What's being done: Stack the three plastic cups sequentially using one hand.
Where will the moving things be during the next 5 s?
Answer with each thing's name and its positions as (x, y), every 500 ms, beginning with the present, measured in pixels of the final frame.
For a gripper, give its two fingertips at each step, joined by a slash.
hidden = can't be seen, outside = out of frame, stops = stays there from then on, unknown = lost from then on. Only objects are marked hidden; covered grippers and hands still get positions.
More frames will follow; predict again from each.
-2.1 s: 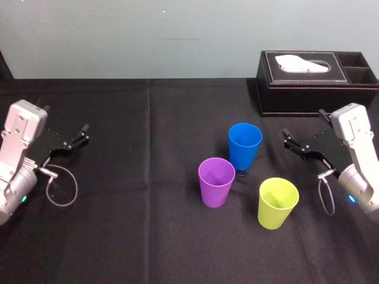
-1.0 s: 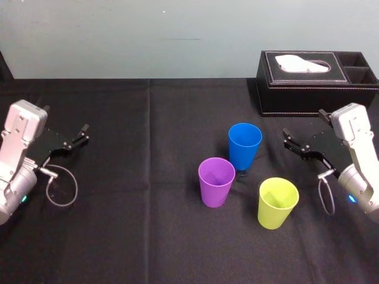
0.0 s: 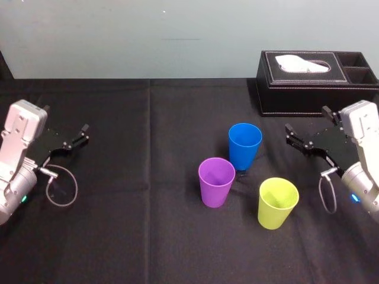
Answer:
robot's right gripper: (287, 125)/(321, 110) (299, 122)/(334, 106) (310, 154)/(345, 136) (308, 196)/(338, 172) (289, 225)/(313, 197) (274, 218)/(298, 192) (265, 216)/(289, 191) (261, 208)/(286, 185) (255, 203)/(281, 181) (256, 203)/(281, 181) (258, 200)/(278, 183)

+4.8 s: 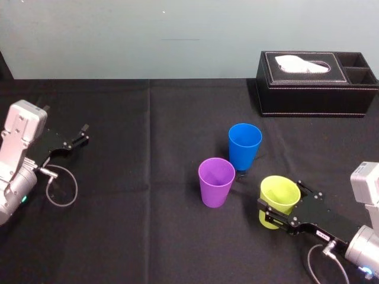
lime green plastic cup: (278, 201) (275, 196) (274, 161) (267, 137) (257, 119) (252, 114) (250, 118) (249, 122) (247, 126) (246, 129) (246, 131)
robot's right gripper: (258, 201)/(278, 183) (258, 196)/(277, 178) (259, 165)/(280, 148) (249, 122)/(270, 105) (238, 113)/(258, 97) (234, 112)/(254, 97) (232, 116)/(251, 101) (230, 121)/(249, 107) (229, 126)/(247, 111) (228, 128)/(247, 114) (229, 129)/(247, 115)

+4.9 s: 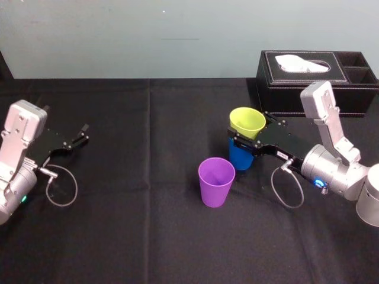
lime green plastic cup: (246, 131) (246, 131) (245, 136) (245, 141) stops
robot's right gripper: (228, 129)/(247, 115) (228, 130)/(248, 114) (226, 132)/(251, 113) (226, 120)/(252, 100) (238, 135)/(265, 111) (250, 184)/(276, 157) (236, 212)/(259, 183) (223, 207)/(246, 179) (216, 199)/(239, 172) (209, 192)/(232, 167) (203, 186)/(226, 161)

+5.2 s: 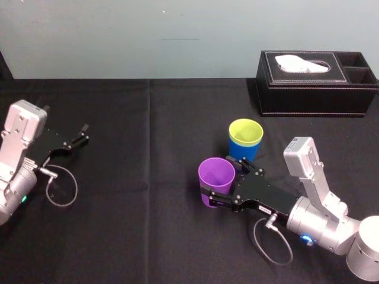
purple plastic cup: (216, 182) (215, 182) (214, 182) (214, 180) (216, 177) (219, 166) (222, 137) (238, 111) (249, 106) (250, 112) (248, 119)
robot's right gripper: (201, 186)/(224, 161) (198, 185)/(221, 161) (198, 184)/(221, 160) (198, 183)/(220, 160) (200, 181)/(218, 162) (205, 167)/(222, 149) (206, 136)/(224, 117) (222, 107)/(241, 90) (233, 104)/(252, 88) (233, 110)/(251, 94) (233, 117)/(251, 102)

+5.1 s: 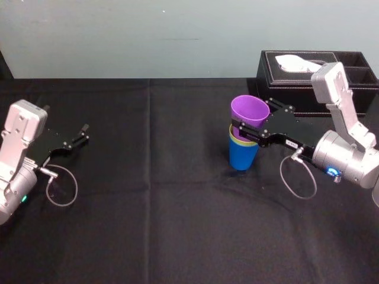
purple plastic cup: (248, 120) (248, 124) (248, 127) (247, 132) (246, 137) stops
robot's right gripper: (232, 119)/(250, 103) (231, 125)/(249, 109) (232, 129)/(250, 114) (232, 130)/(250, 114) (230, 132)/(254, 111) (242, 120)/(268, 101) (274, 113)/(306, 100) (289, 130)/(324, 119) stops

